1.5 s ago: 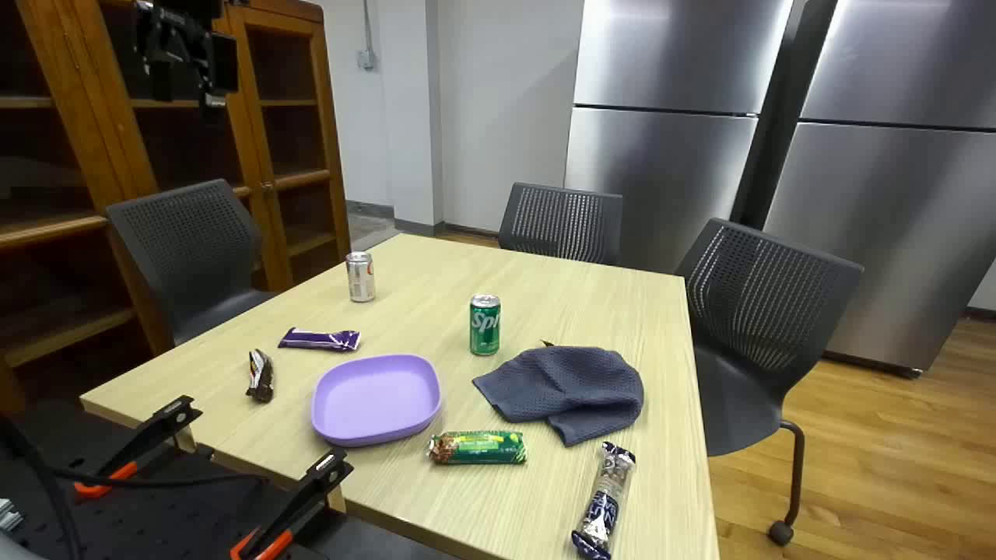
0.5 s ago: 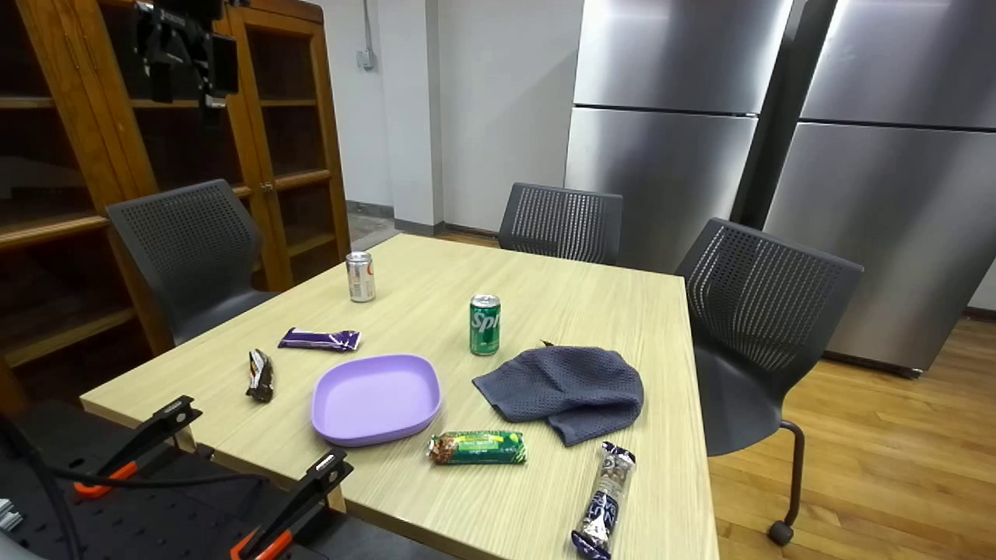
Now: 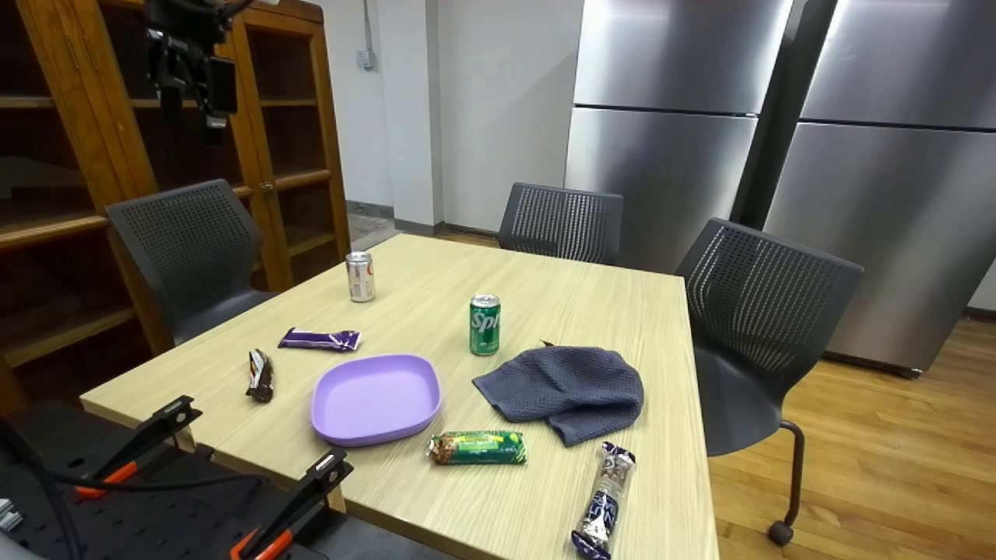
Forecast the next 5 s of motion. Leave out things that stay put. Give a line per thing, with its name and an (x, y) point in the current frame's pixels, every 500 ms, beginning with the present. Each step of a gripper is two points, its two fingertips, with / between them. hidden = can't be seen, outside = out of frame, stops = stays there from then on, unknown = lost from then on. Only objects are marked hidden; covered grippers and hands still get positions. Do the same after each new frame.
gripper: (217, 145)/(177, 125) (236, 165)/(208, 150) (254, 190)/(235, 175) (267, 214)/(255, 198) (276, 241)/(270, 224) (279, 267)/(278, 250) (287, 286)/(290, 269) (290, 291)/(293, 274) (290, 291)/(294, 274) (294, 297)/(299, 279) (302, 311)/(310, 290)

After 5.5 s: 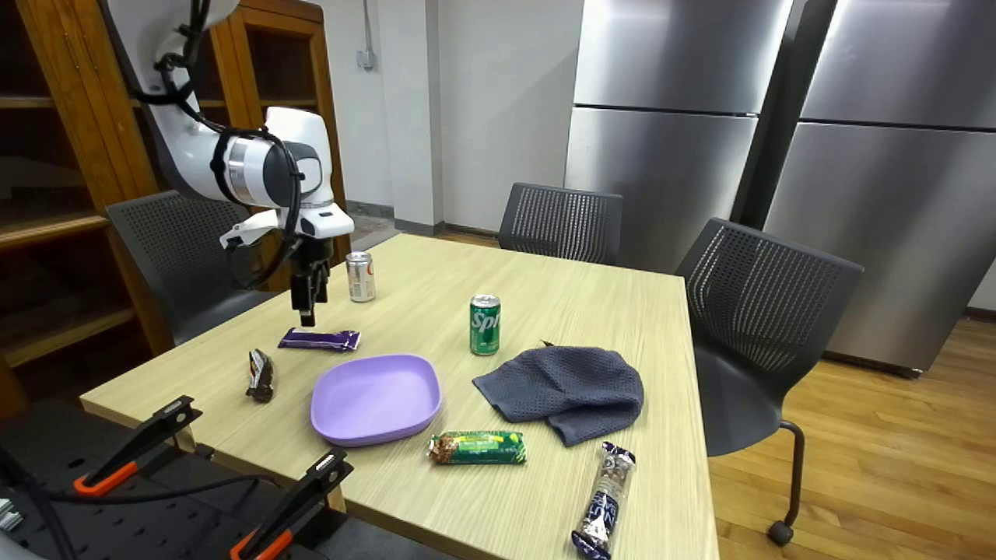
purple snack bar: (319, 339) (319, 339) (319, 339) (320, 338) (322, 336) (328, 330) (341, 316) (344, 315) (361, 325) (373, 340) (373, 351)
gripper: (311, 325)/(320, 303) (313, 337)/(322, 316) (313, 345)/(322, 324) (315, 349)/(323, 330) (319, 345)/(322, 339) (329, 337)/(330, 334) (341, 323)/(343, 320) (344, 322)/(345, 318) (363, 332)/(363, 329) (375, 348)/(374, 345) (375, 359)/(374, 356)

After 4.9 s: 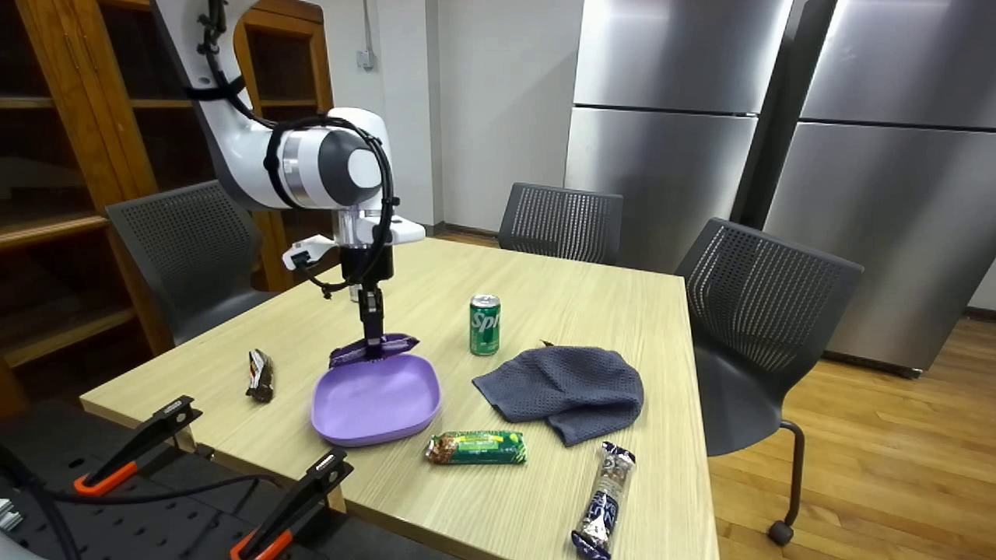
purple snack bar: (373, 350) (372, 360) (369, 372) stops
gripper: (375, 357)/(374, 354) (374, 368)/(373, 365) (373, 380)/(371, 377) (376, 382)/(375, 379) (380, 380)/(378, 377) (381, 380)/(376, 374) (389, 372)/(376, 358) (399, 364)/(385, 349) (407, 366)/(394, 350) (420, 385)/(408, 366) (443, 403)/(432, 380)

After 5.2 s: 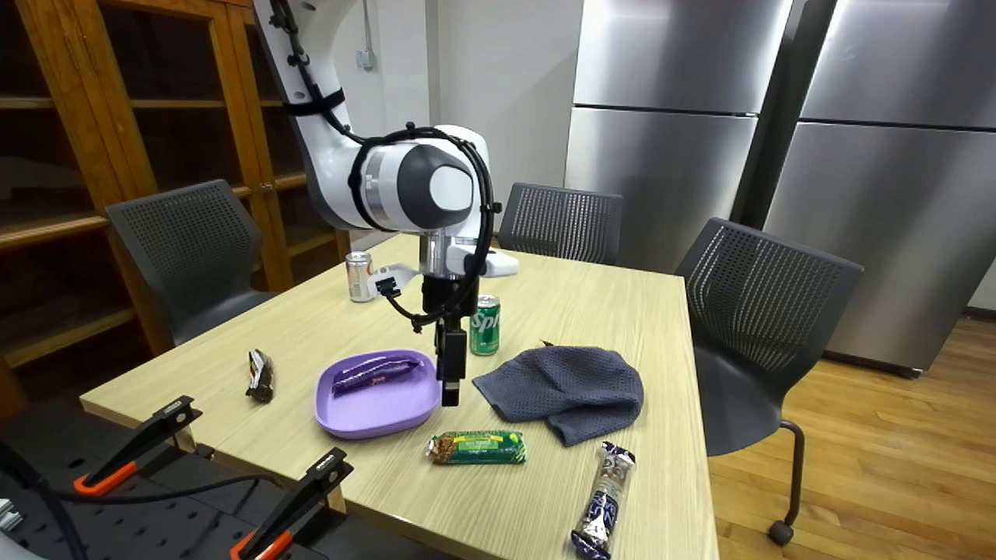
gripper: (452, 405)/(441, 382) (468, 417)/(458, 391) (469, 423)/(458, 396) (471, 429)/(461, 401) (483, 441)/(473, 411) (487, 453)/(481, 418) (483, 459)/(477, 422) (481, 463)/(477, 424) (479, 464)/(475, 427) (479, 460)/(477, 444) (481, 459)/(478, 444)

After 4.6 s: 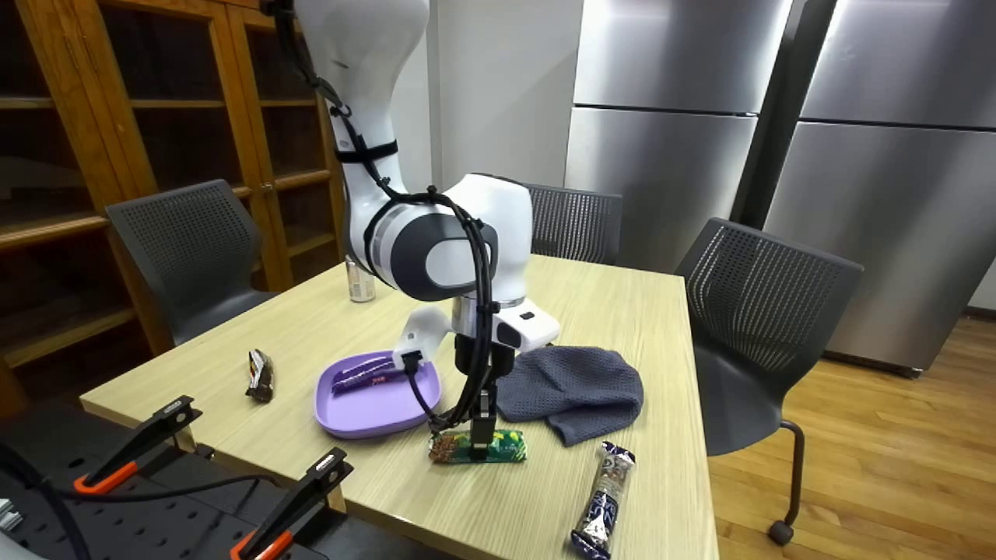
green granola bar: (478, 446) (481, 443) (480, 424) (474, 397) (442, 376) (400, 369) (378, 369) stops
gripper: (479, 459)/(477, 444) (482, 458)/(479, 443) (488, 439)/(484, 424) (477, 407)/(473, 394) (447, 386)/(442, 374) (405, 378)/(399, 367) (381, 375)/(376, 364) (373, 382)/(367, 372) (375, 383)/(369, 373) stops

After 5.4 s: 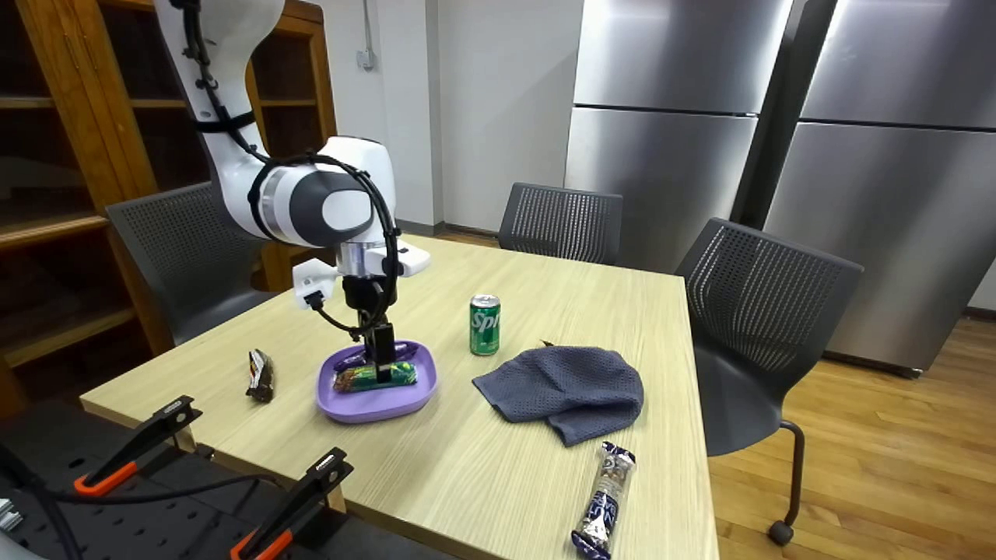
gripper: (385, 381)/(371, 359) (387, 380)/(372, 356) (379, 381)/(366, 356) (366, 375)/(351, 350) (341, 367)/(320, 345) (306, 358)/(279, 340) (283, 353)/(247, 341) (278, 348)/(238, 340) (279, 348)/(239, 340) (277, 347)/(236, 339) (269, 342)/(222, 338)

